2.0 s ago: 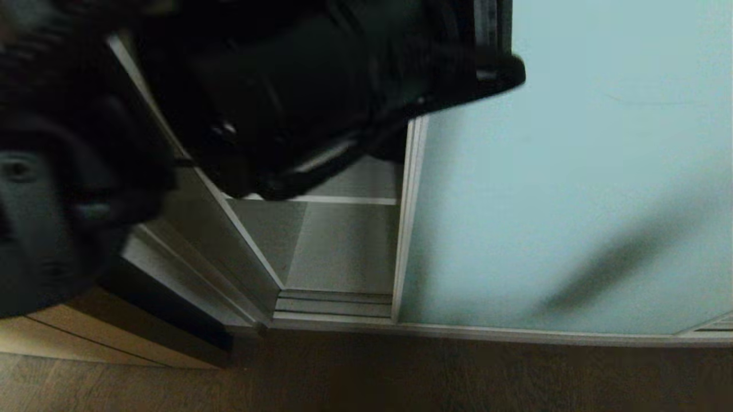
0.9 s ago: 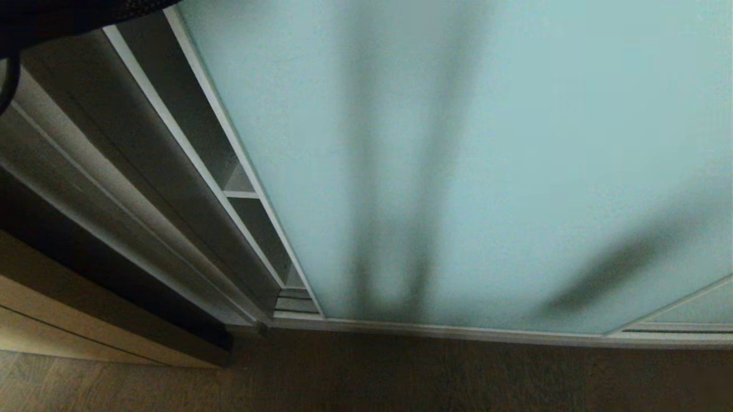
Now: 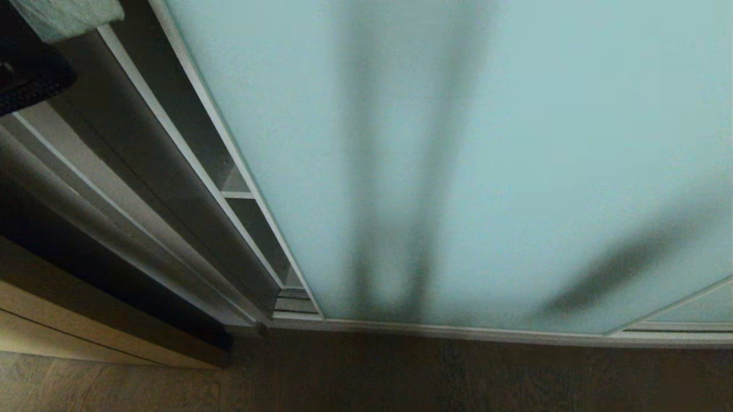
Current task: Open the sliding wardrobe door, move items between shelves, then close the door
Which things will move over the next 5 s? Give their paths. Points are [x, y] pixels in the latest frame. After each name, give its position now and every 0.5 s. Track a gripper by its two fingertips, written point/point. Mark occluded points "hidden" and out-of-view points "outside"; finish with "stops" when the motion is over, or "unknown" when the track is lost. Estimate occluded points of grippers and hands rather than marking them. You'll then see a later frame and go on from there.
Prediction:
light blue frosted sliding wardrobe door: [473, 151] [473, 151] [480, 152] [486, 154] [465, 148] [446, 144] stops
robot's left gripper: [108, 7]/[110, 6] [164, 8]/[165, 8] [235, 32]/[236, 31] [215, 21]/[216, 20] outside outside [53, 25]/[54, 25] [4, 25]/[6, 24] outside outside [117, 20]/[118, 20]

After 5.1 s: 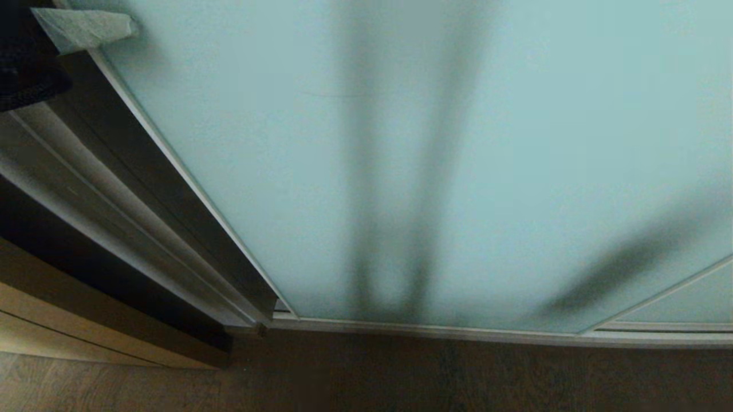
light blue frosted sliding wardrobe door: [442, 144] [442, 144] [433, 142] [422, 140] [415, 138] stops
robot's left gripper: [122, 22]/[123, 22] [114, 21]/[115, 20] outside outside outside outside outside outside outside stops

